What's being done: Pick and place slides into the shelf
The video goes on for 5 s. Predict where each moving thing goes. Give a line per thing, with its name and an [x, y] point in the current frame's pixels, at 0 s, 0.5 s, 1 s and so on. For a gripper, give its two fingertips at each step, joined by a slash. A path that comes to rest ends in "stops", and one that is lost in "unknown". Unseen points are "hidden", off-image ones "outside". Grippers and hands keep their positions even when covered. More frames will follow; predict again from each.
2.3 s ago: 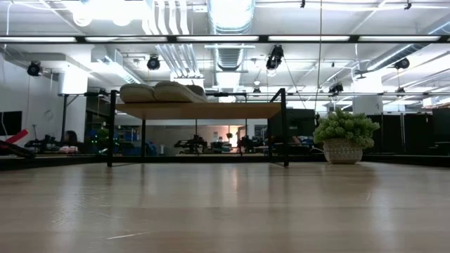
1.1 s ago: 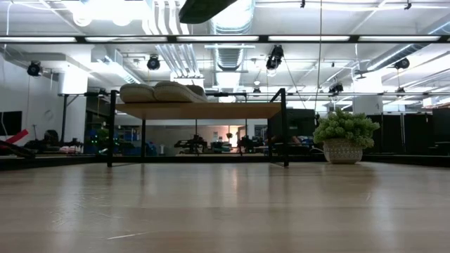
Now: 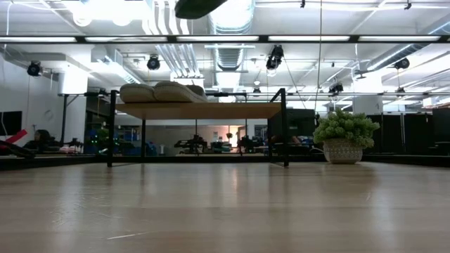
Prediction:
green slide sandal: [204, 0] [201, 0] [199, 0] [196, 0] [195, 0] [193, 0] [193, 0] [194, 0] hidden hidden hidden

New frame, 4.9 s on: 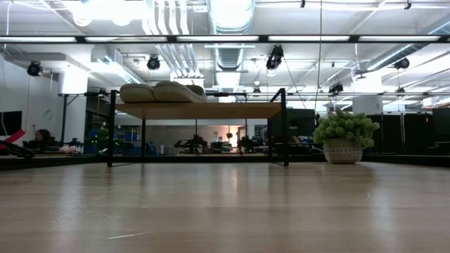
green slide sandal: hidden hidden hidden [202, 3] [215, 12] [223, 25] [226, 37] [229, 49] [233, 60] [233, 71] [231, 76]
robot's left gripper: outside outside outside outside outside outside/[218, 1] [224, 8]/[224, 9] [220, 31]/[220, 33] [227, 36]/[227, 37] [229, 53]/[229, 55] [228, 57]/[228, 59]

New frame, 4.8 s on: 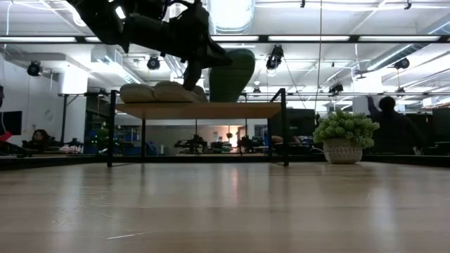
green slide sandal: [231, 75] [231, 78] [227, 83] [223, 87] [217, 89] [211, 90] stops
beige slide sandal: [146, 93] [146, 93] [144, 93] [141, 93] [136, 93] [131, 93] stops
beige slide sandal: [179, 92] [179, 92] [181, 92] [180, 92] [176, 92] [172, 93] stops
wooden shelf with black frame: [198, 121] [198, 121] [198, 121] [195, 121] [189, 121] [183, 121] stops
robot's left gripper: [227, 58]/[227, 59] [226, 63]/[226, 64] [222, 74]/[222, 75] [219, 78]/[219, 79] [215, 81]/[215, 82] [206, 85]/[206, 86] [204, 85]/[204, 88] [202, 84]/[202, 91] [200, 88]/[200, 95] [198, 76]/[199, 83] [196, 71]/[197, 78]

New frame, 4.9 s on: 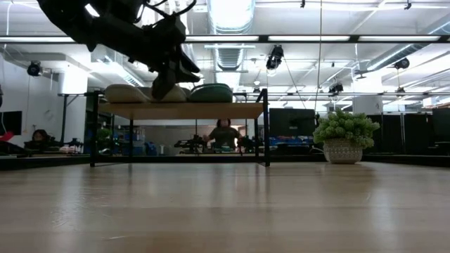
robot's left gripper: [197, 72]/[197, 78] [190, 57]/[191, 63] [171, 25]/[175, 30] outside/[151, 3] outside outside outside outside outside outside outside
robot's right gripper: outside outside outside outside outside outside/[260, 3] [238, 27]/[238, 27] [236, 66]/[236, 66] [238, 78]/[238, 78] [229, 80]/[229, 80] [219, 80]/[219, 80]

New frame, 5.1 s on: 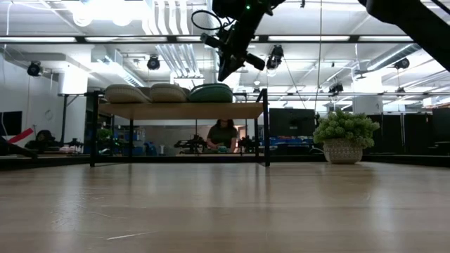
green slide sandal: [210, 93] [210, 93] [210, 93] [207, 92] [205, 91] [204, 91] [204, 91] [204, 91] [204, 91] [201, 91] [198, 91]
beige slide sandal: [170, 93] [170, 93] [170, 93] [167, 92] [164, 92] [164, 92] [164, 92] [164, 92] [164, 92] [160, 92] [157, 92]
robot's right gripper: [220, 81]/[220, 81] [220, 85]/[220, 85] [220, 88]/[220, 88] [217, 88]/[217, 88] [215, 85]/[215, 85] [219, 87]/[219, 87] [232, 74]/[232, 74] [234, 77]/[234, 77] [235, 86]/[235, 86] [223, 86]/[223, 86] [221, 86]/[221, 86]

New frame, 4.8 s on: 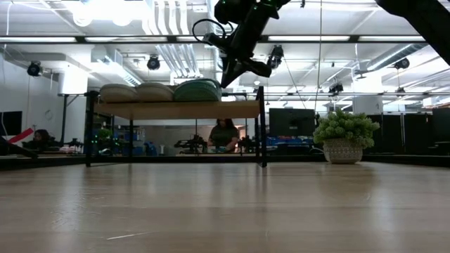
robot's right gripper: [222, 87]/[222, 87] [228, 89]/[228, 89] [236, 67]/[236, 67] [243, 34]/[243, 34] [258, 19]/[258, 19] [282, 6]/[282, 6] outside [324, 20]/[324, 20] [329, 32]/[329, 32] [317, 30]/[317, 30] [309, 40]/[309, 40]

